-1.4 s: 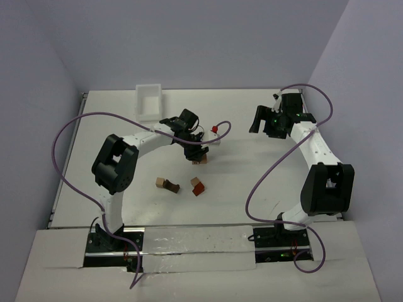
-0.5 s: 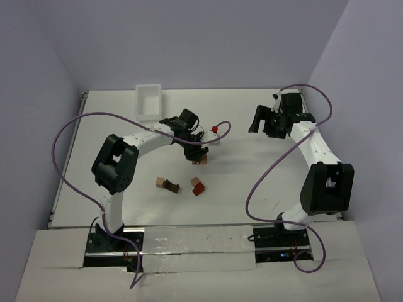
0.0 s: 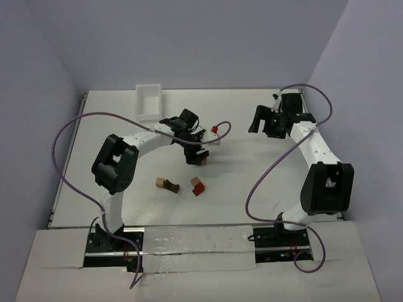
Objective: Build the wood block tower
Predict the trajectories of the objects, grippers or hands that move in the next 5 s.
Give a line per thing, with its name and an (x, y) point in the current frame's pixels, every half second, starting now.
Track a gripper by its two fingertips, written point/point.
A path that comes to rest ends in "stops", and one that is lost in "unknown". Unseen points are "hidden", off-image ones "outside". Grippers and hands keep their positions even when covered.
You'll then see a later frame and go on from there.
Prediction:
dark brown arch block: (171, 186) (171, 186) (171, 186) (171, 186) hidden (171, 186) (172, 186) (172, 170) (170, 130) (171, 127) (168, 125)
robot's left gripper: (200, 152)/(201, 165) (200, 149)/(202, 164) (198, 122)/(201, 142) (170, 158)/(172, 178) (175, 175)/(171, 193) (179, 182)/(174, 197) (179, 187)/(176, 195) (183, 182)/(181, 189) (175, 114)/(178, 120) (171, 114)/(171, 116) (167, 113)/(166, 115)
robot's right gripper: (249, 131)/(268, 135) (249, 131)/(267, 135) (249, 132)/(266, 135) (245, 133)/(262, 133) (246, 133)/(264, 133) (247, 133)/(265, 133) (247, 133)/(265, 133) (246, 133)/(264, 133) (234, 123)/(248, 117) (189, 117)/(194, 107) (173, 120)/(173, 113)

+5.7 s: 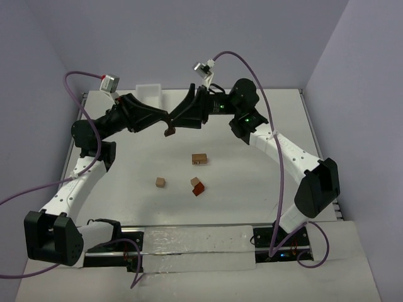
dark brown arch block: (169, 125) (167, 123) (176, 123) (215, 132) hidden hidden (207, 142) (204, 146) (201, 149) (200, 150) (199, 152)
robot's left gripper: (167, 112)/(165, 113) (165, 110)/(163, 111) (161, 110)/(163, 115) (144, 112)/(154, 122) (146, 118)/(155, 127) (149, 125)/(157, 133) (152, 125)/(160, 135) (146, 120)/(155, 126) stops
robot's right gripper: (170, 123)/(167, 116) (165, 125)/(164, 122) (172, 125)/(173, 122) (220, 138)/(223, 132) (237, 152)/(240, 146) (226, 147)/(228, 142) (213, 141)/(212, 135) (206, 150)/(205, 144) (203, 153)/(202, 147) (201, 154)/(200, 148) (201, 156)/(200, 149)

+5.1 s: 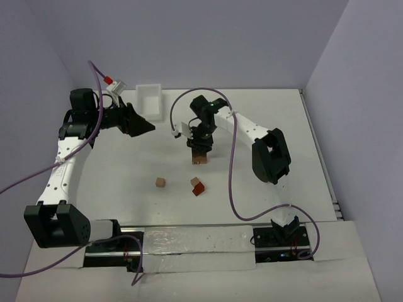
robot's left gripper: (146, 120)/(155, 126) (146, 120)/(155, 126) (146, 120)/(155, 126) (146, 120)/(155, 126) (147, 120)/(155, 127) (147, 120)/(155, 127) (146, 120)/(155, 127) (143, 152)/(149, 163) (158, 172)/(158, 184) (162, 176)/(160, 188) (163, 176)/(162, 181)
robot's right gripper: (201, 156)/(200, 149) (201, 157)/(200, 151) (200, 158)/(199, 151) (200, 158)/(200, 152) (200, 159)/(200, 152) (201, 165)/(200, 149) (192, 148)/(192, 129) (209, 150)/(213, 128) (225, 159)/(235, 142) stops

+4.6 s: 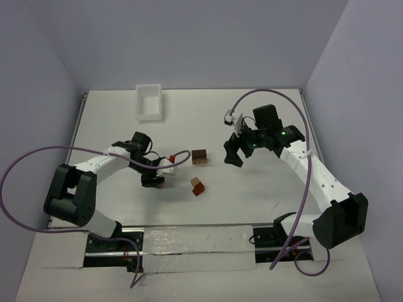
light wooden cube: (160, 183) (162, 176) (181, 153) (189, 152) (192, 151) (193, 152) stops
robot's left gripper: (162, 177)/(160, 188) (164, 174)/(163, 179) (185, 148)/(185, 153) (193, 146)/(193, 151) (194, 147)/(194, 152) (194, 149)/(195, 154) (195, 148)/(196, 152) stops
robot's right gripper: (225, 161)/(234, 144) (224, 160)/(233, 143) (230, 155)/(241, 140) (236, 152)/(248, 138) stops

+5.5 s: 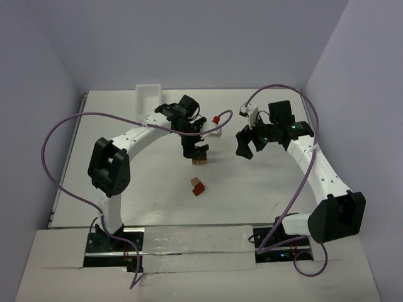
light wooden cube: (195, 182) (195, 182) (195, 182) hidden hidden hidden hidden hidden (198, 175) (221, 156) (214, 156)
robot's left gripper: (197, 141)/(198, 159) (167, 102)/(177, 122) (132, 118)/(152, 124) (117, 117)/(140, 122) (117, 117)/(140, 122) (117, 117)/(140, 122) (118, 117)/(141, 122) (120, 118)/(142, 124) (136, 122)/(154, 134) (152, 120)/(165, 132) (158, 117)/(169, 129)
robot's right gripper: (236, 153)/(248, 139) (235, 151)/(243, 141) (204, 184)/(213, 173) (194, 188)/(205, 178) (190, 183)/(202, 176) (188, 181)/(198, 174) (191, 184)/(201, 177) (192, 185)/(197, 180) (193, 177)/(196, 170) (221, 157)/(222, 149) (213, 158)/(212, 151)

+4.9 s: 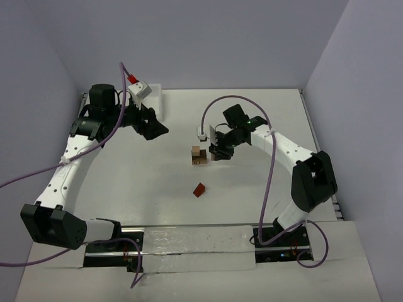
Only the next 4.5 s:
light wooden cube: (215, 157) (210, 152) (208, 150) (207, 149) (205, 149) (205, 150) stops
robot's right gripper: (214, 159)/(214, 152) (209, 152)/(208, 145) (207, 152)/(207, 145) (206, 152)/(206, 145) (204, 152)/(204, 145) stops

